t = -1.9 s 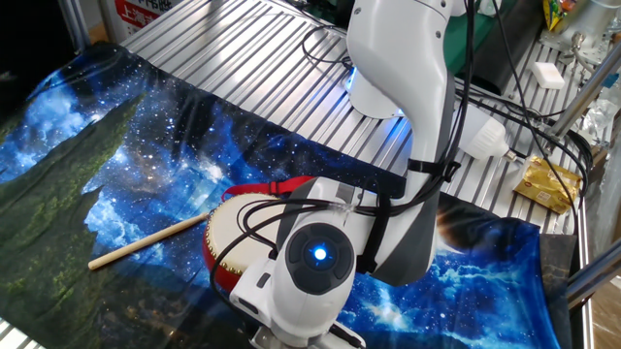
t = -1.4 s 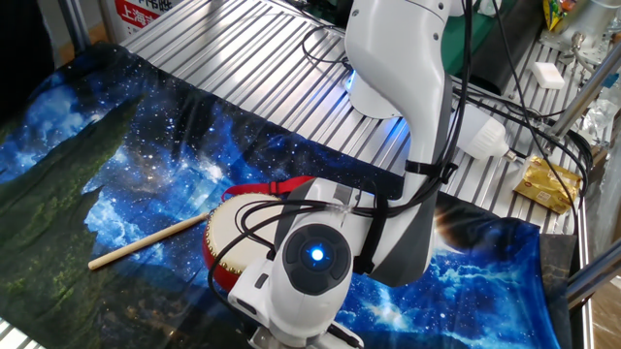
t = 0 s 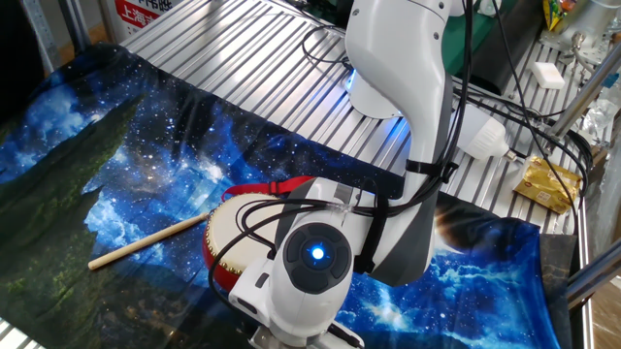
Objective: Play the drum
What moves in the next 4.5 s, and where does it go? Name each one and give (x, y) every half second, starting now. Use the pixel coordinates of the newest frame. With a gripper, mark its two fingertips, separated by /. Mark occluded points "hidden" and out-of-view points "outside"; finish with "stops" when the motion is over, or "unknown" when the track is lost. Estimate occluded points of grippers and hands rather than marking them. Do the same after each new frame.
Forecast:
gripper: (286, 344)/(289, 346) (286, 344)/(289, 346) (268, 331)/outside (272, 323)/outside (272, 306)/(316, 341) (261, 289)/(306, 324) (239, 272)/(286, 306) (220, 260)/(267, 292) (199, 251)/(248, 282) (187, 248)/(236, 279)

